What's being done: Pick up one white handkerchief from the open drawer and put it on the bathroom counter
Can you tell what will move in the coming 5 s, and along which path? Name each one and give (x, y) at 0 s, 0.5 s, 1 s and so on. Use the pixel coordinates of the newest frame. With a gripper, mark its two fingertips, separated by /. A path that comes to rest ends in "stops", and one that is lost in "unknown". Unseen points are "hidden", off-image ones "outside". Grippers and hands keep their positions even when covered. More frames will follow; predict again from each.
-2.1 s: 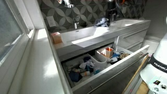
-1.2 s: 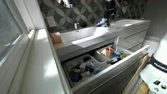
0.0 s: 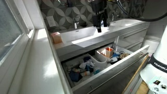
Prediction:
gripper: (105, 27)/(100, 32) (99, 31)/(95, 36) (91, 47)/(91, 54) (90, 55)/(91, 62) (91, 57)/(92, 64) (90, 55)/(92, 62) (86, 54)/(89, 62) (85, 58)/(88, 65) (86, 61)/(87, 65) (86, 62)/(87, 64) (86, 63)/(86, 63)

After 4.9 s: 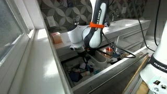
white handkerchief: (87, 64) (87, 63) (87, 57) (91, 54) (92, 45) (94, 32) (94, 29) (101, 23) (105, 23) (110, 25) (112, 26)
gripper: (86, 63)/(87, 63) (86, 60)/(86, 60) (87, 54)/(87, 55) (91, 51)/(91, 51) (91, 43)/(91, 43) (94, 28)/(94, 28) (96, 26)/(95, 26) (101, 21)/(101, 21) (106, 20)/(106, 20) (111, 22)/(111, 22) (114, 24)/(113, 25)

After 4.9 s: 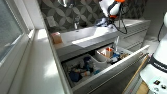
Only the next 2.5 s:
gripper: (113, 24)/(113, 24) (114, 25)/(113, 26) (114, 20)/(110, 24) (110, 20)/(105, 24) (109, 20)/(103, 23) (106, 19)/(98, 22)

